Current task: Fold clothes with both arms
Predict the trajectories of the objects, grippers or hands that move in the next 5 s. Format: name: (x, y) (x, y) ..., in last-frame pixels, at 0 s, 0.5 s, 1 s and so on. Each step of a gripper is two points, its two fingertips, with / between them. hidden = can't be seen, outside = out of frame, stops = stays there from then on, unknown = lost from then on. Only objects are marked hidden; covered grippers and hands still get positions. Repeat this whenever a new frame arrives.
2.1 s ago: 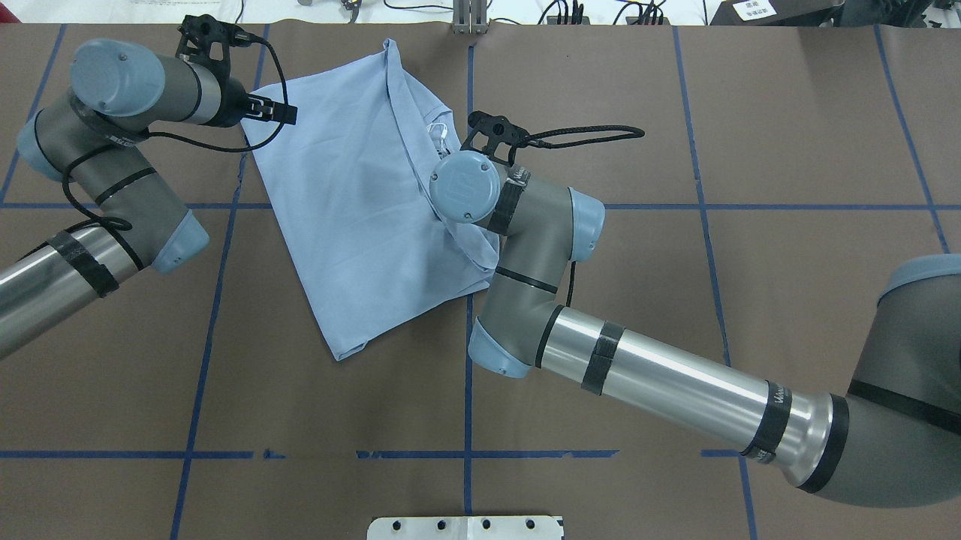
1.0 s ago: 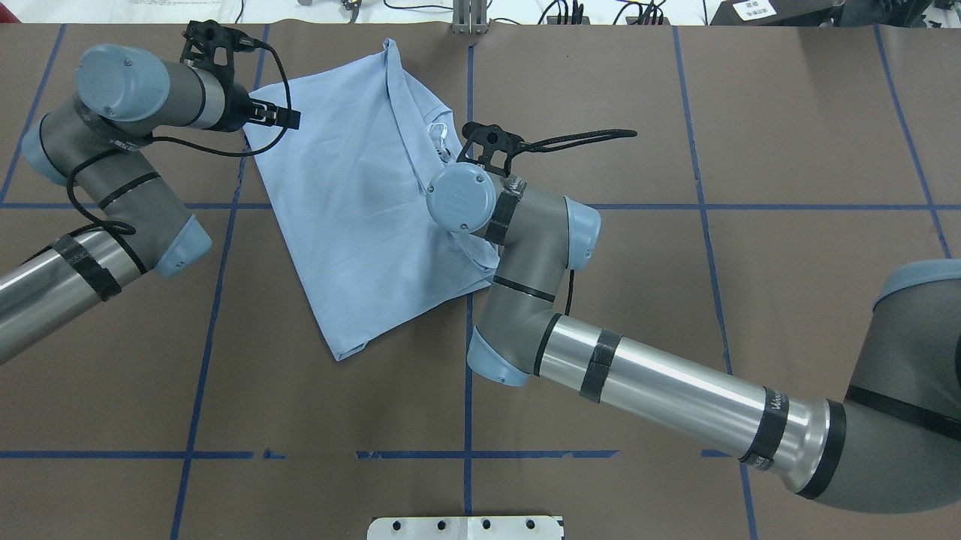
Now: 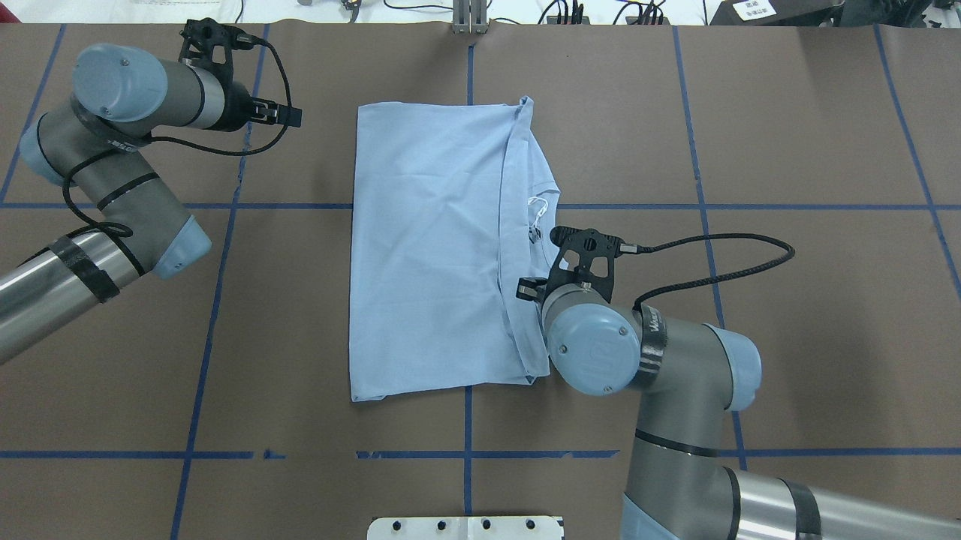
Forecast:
light blue shirt: (447, 247) (457, 254) (463, 258) (463, 258) (463, 258) (463, 258) (463, 258) (473, 265) (486, 274) stops
robot's left gripper: (250, 108)/(298, 118) (250, 109)/(299, 118) (252, 111)/(300, 121) (254, 115)/(303, 125) (256, 118)/(304, 128) (256, 118)/(304, 128) (258, 120)/(306, 130) (259, 122)/(307, 133) (260, 124)/(308, 134) (263, 126)/(310, 136) (266, 130)/(314, 140)
robot's right gripper: (554, 281)/(554, 281) (560, 304)/(577, 306) (523, 355)/(580, 351) (527, 389)/(574, 375) (544, 379)/(556, 374) (543, 382)/(554, 377) (546, 373)/(548, 373) (602, 381)/(603, 381) (599, 403)/(614, 402) (562, 372)/(621, 364) (564, 341)/(619, 324)

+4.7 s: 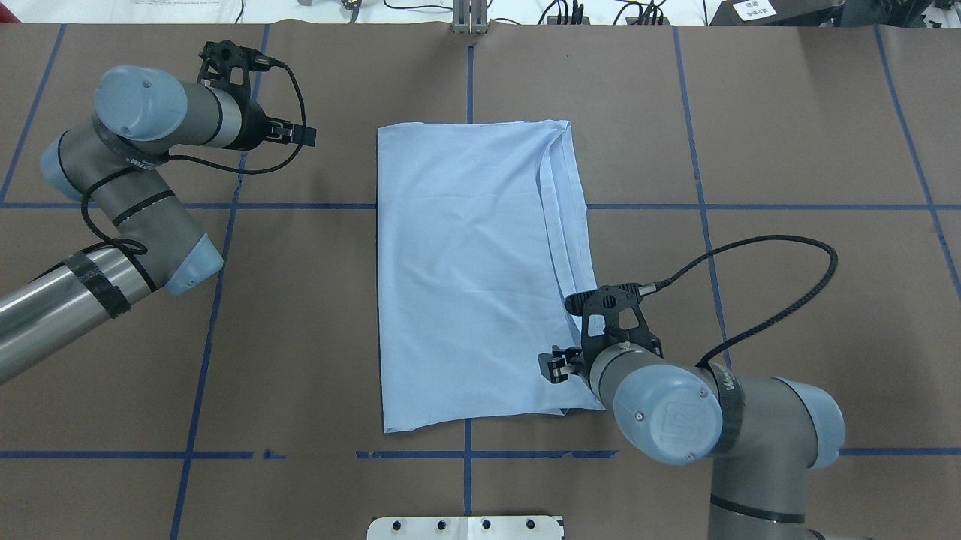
robot's left gripper: (264, 128)/(312, 138) (267, 131)/(314, 141) (269, 134)/(316, 143) (270, 135)/(317, 145) (271, 136)/(318, 146) (272, 137)/(319, 147) (274, 141)/(321, 151) (275, 142)/(322, 152) (271, 144)/(318, 154) (282, 139)/(330, 146) (318, 186)/(366, 186)
robot's right gripper: (557, 354)/(616, 343) (568, 341)/(622, 323) (577, 339)/(631, 321) (598, 326)/(652, 308) (607, 313)/(662, 296) (565, 268)/(620, 255) (560, 256)/(613, 243) (571, 257)/(622, 244) (602, 232)/(654, 216) (588, 219)/(641, 210) (570, 226)/(621, 233)

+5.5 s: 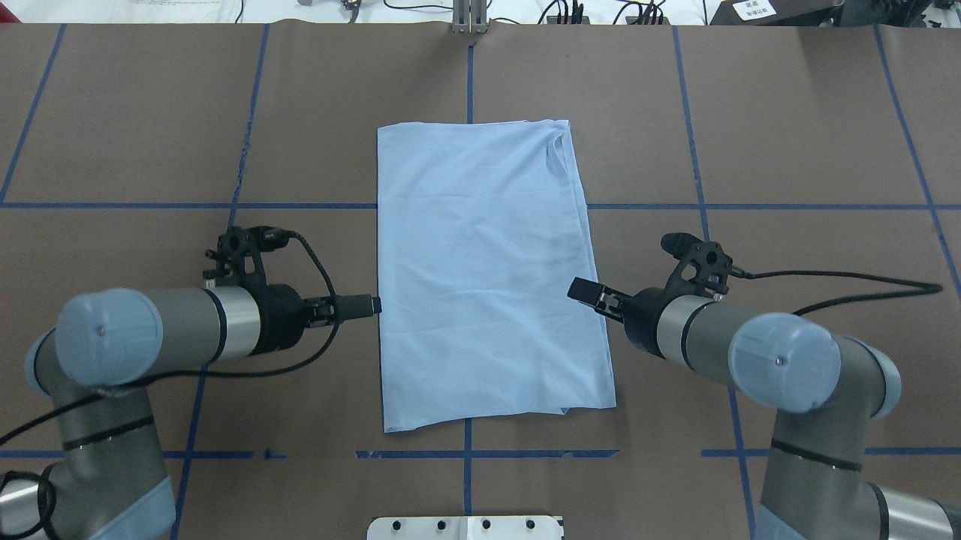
robot's left gripper: (331, 306)/(379, 301) (362, 391)/(394, 378) (374, 404)/(401, 392) (384, 412)/(412, 400) (392, 412)/(419, 401) (407, 406)/(410, 405) stops
robot's right gripper: (571, 288)/(619, 310) (562, 314)/(609, 338) (562, 314)/(608, 338) (563, 314)/(608, 338) (562, 313)/(608, 337) (560, 313)/(605, 337) (560, 319)/(604, 347) (557, 361)/(595, 392) (556, 379)/(594, 409) (557, 379)/(594, 409) (546, 379)/(581, 408)

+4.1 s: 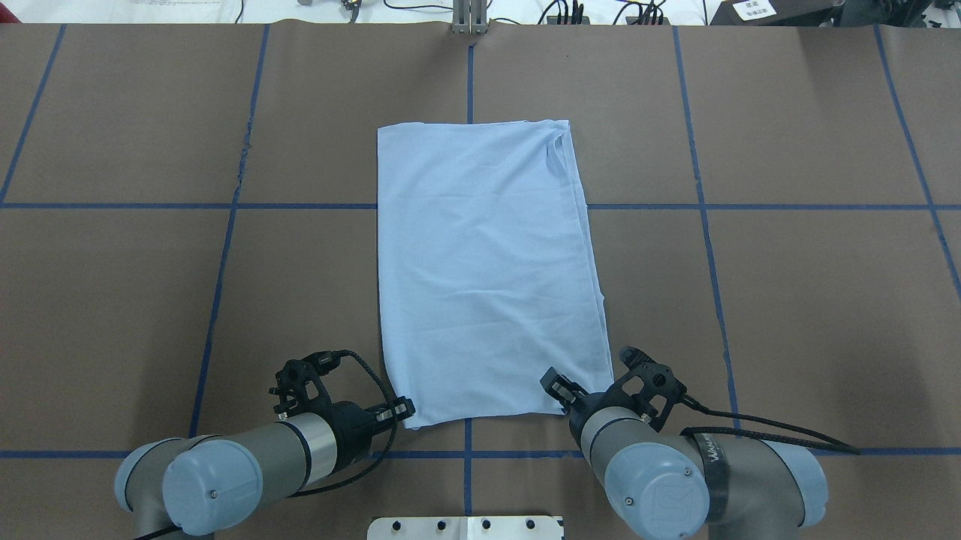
robot's right gripper: (556, 379)/(594, 409) (556, 379)/(594, 409) (543, 378)/(577, 406) (546, 377)/(564, 392) (543, 375)/(561, 389) (543, 371)/(584, 403) (538, 378)/(579, 409) (537, 379)/(574, 409) (535, 377)/(567, 404) (534, 380)/(551, 395) (542, 385)/(542, 385)

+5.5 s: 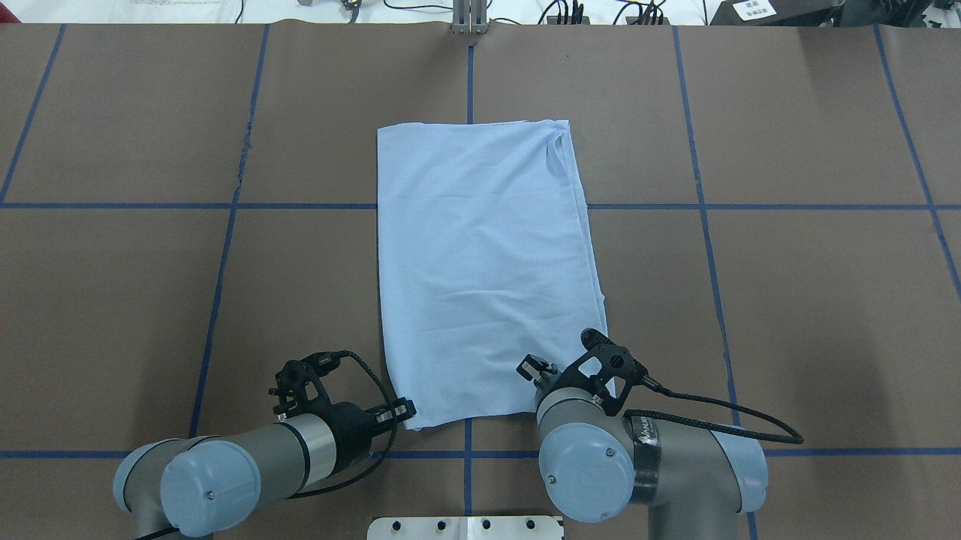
light blue shirt: (486, 274) (486, 274) (486, 274) (486, 274) (486, 274) (486, 274) (473, 299) (459, 329) (454, 311) (451, 294) (448, 285)
robot's left gripper: (412, 406)/(413, 406) (411, 406)/(411, 406) (409, 406)/(410, 406) (408, 406)/(409, 406) (408, 405)/(409, 405) (410, 405)/(411, 405) (393, 415)/(394, 414) (366, 436)/(368, 435) (377, 392)/(378, 392) (377, 296)/(379, 296) (365, 231)/(366, 231)
robot's right gripper: (552, 372)/(557, 376) (551, 363)/(592, 389) (549, 369)/(599, 399) (550, 371)/(593, 397) (556, 377)/(573, 388) (557, 379)/(559, 380) (551, 371)/(554, 373) (572, 395)/(575, 397) (548, 351)/(550, 353) (530, 268)/(532, 270) (510, 233)/(512, 235)

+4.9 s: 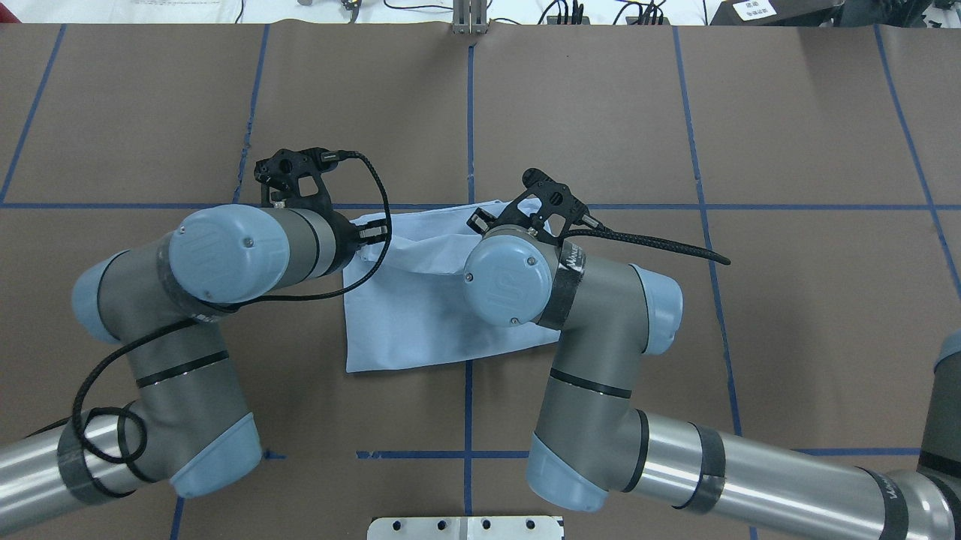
light blue shirt: (449, 287) (444, 275) (443, 270) (443, 270) (443, 270) (444, 269) stops
robot's left gripper: (365, 236)/(366, 236) (358, 212)/(359, 211) (354, 211)/(355, 211) (342, 213)/(375, 211) (333, 216)/(386, 213) (332, 216)/(386, 213) (332, 216)/(386, 213) (333, 216)/(386, 213) (336, 221)/(389, 218) (345, 220)/(397, 218) (344, 209)/(394, 206)
robot's right gripper: (510, 236)/(512, 237) (505, 217)/(507, 218) (503, 209)/(505, 210) (484, 196)/(516, 208) (465, 237)/(519, 243) (465, 253)/(518, 251) (495, 210)/(546, 208) (533, 140)/(584, 136) (516, 122)/(568, 120) stops

